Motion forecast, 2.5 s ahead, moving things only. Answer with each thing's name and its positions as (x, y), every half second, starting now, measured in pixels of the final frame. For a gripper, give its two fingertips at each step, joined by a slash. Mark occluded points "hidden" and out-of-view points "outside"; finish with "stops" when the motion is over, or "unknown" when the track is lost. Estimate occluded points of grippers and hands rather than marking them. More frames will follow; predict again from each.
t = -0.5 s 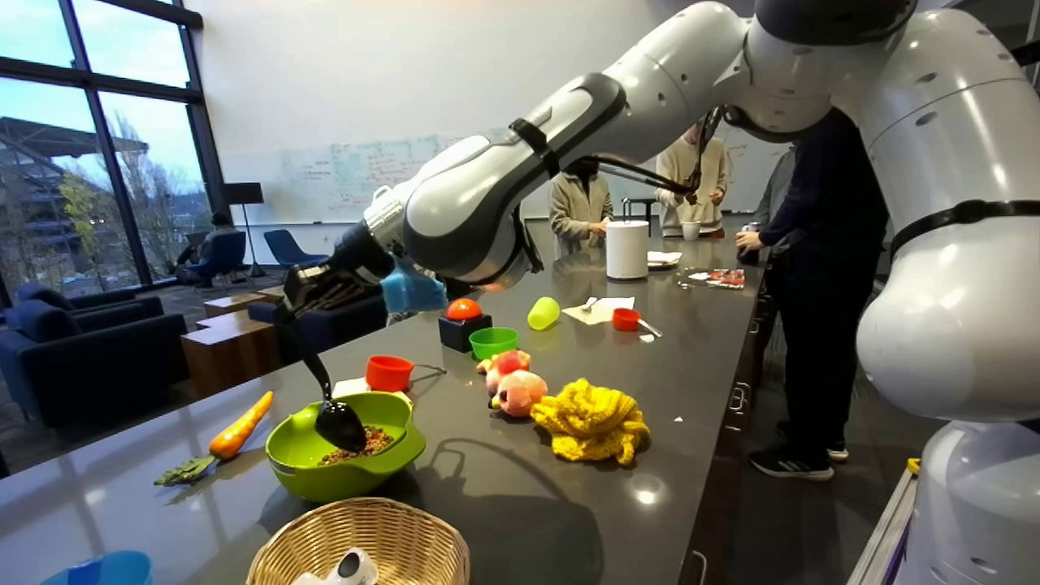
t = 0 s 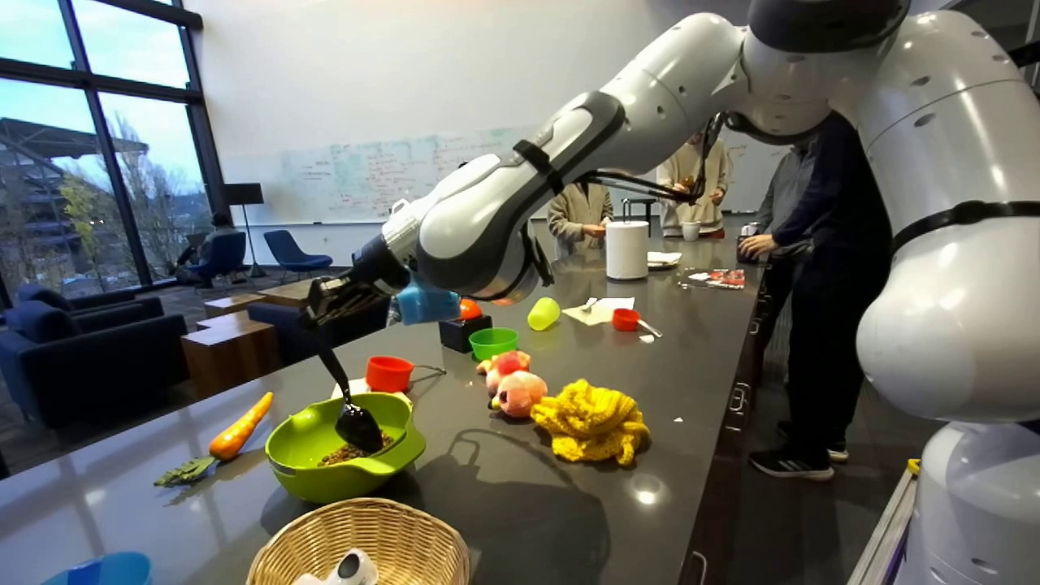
black serving spoon: (343, 397) (338, 395) (324, 409) (306, 430) stops
gripper: (305, 325)/(303, 325) (300, 321)/(298, 321) (300, 322)/(296, 322) (314, 320)/(286, 322) (327, 320)/(281, 321) (372, 320)/(327, 325)

